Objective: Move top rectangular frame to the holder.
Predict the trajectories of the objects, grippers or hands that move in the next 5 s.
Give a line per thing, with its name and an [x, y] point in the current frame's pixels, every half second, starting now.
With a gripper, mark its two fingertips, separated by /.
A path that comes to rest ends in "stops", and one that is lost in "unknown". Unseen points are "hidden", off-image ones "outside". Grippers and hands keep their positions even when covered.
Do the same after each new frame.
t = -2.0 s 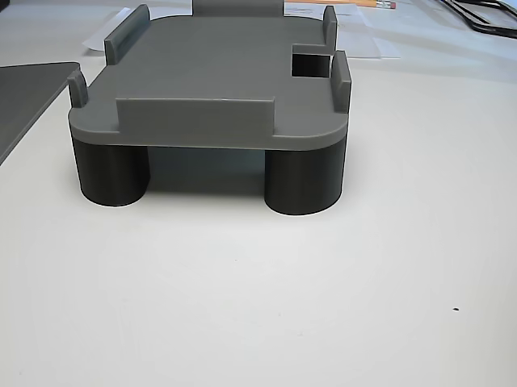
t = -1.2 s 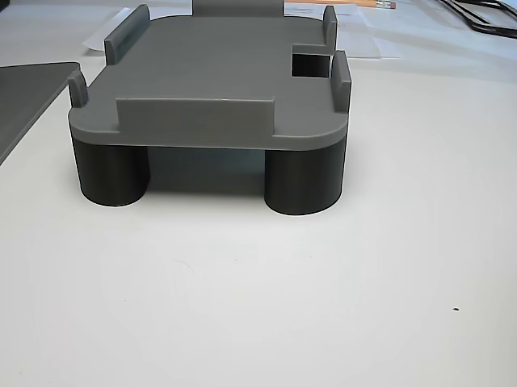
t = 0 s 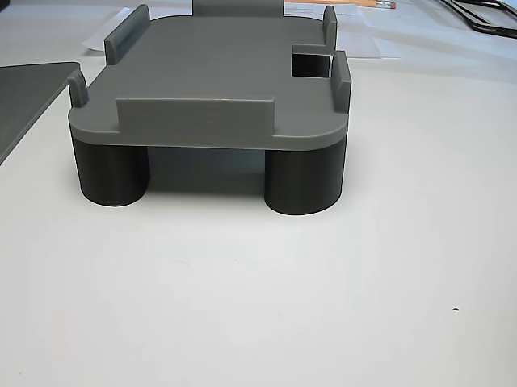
rectangular frame with tan adhesive backing: hidden hidden hidden [222, 0] [223, 6] [225, 13] [226, 19] [224, 30] [223, 41] [222, 52] [221, 61]
black robot gripper: outside outside outside [109, 20]/[124, 15] [106, 33]/[121, 28] [102, 45]/[118, 41] [99, 58]/[115, 53] [96, 64]/[114, 59] outside outside outside

